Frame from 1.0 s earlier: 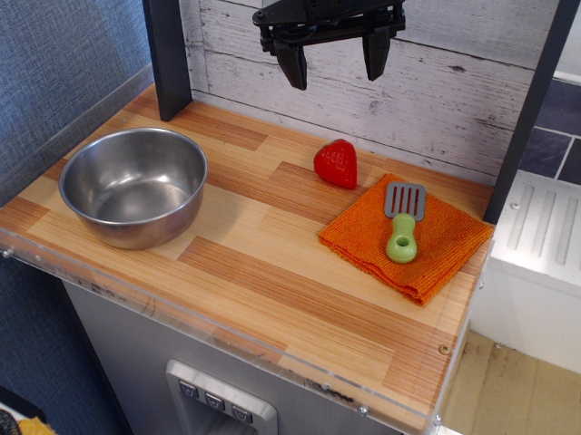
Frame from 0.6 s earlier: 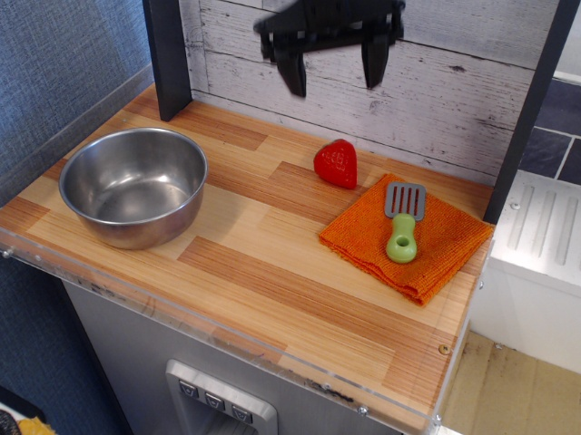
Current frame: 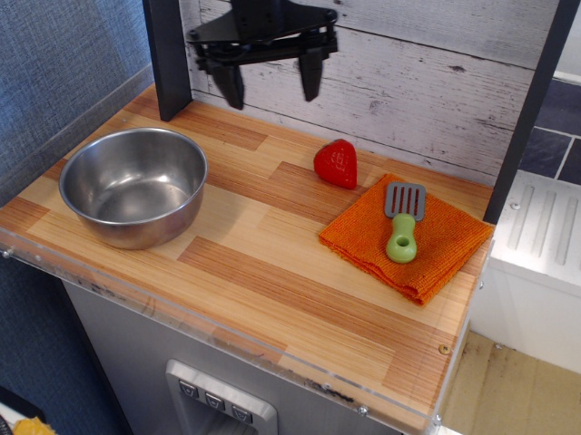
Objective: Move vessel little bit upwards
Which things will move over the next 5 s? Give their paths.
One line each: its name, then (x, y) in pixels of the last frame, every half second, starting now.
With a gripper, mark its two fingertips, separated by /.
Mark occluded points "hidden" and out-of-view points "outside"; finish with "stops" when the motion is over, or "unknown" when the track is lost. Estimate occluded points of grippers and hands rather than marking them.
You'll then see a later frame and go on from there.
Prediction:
stainless steel bowl: (133, 188) (133, 188) (133, 188) (133, 188) (134, 188) (134, 190) (129, 196) (128, 168) (166, 113) (192, 121) (196, 127)
black robot gripper: (237, 108)/(310, 100) (191, 130)/(265, 138) (162, 161)/(234, 173) (153, 193)/(223, 206) (162, 207)/(220, 219) (186, 211)/(218, 222) (190, 215)/(206, 220) (187, 178)/(204, 183) (219, 124)/(233, 130) (237, 137)/(259, 144) (235, 145)/(270, 154)

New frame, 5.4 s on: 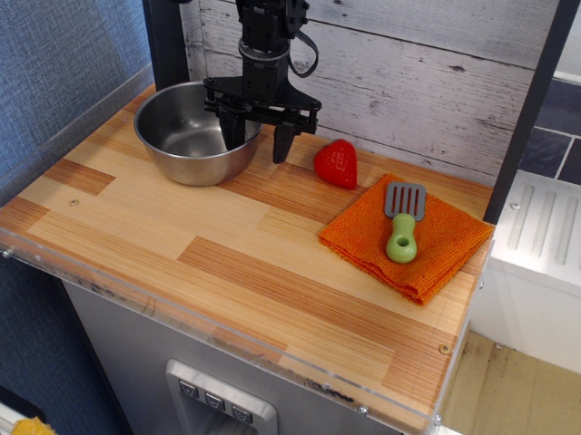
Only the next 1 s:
black robot gripper: (234, 152)/(279, 162) (223, 120)/(282, 130) (217, 69)/(284, 77)

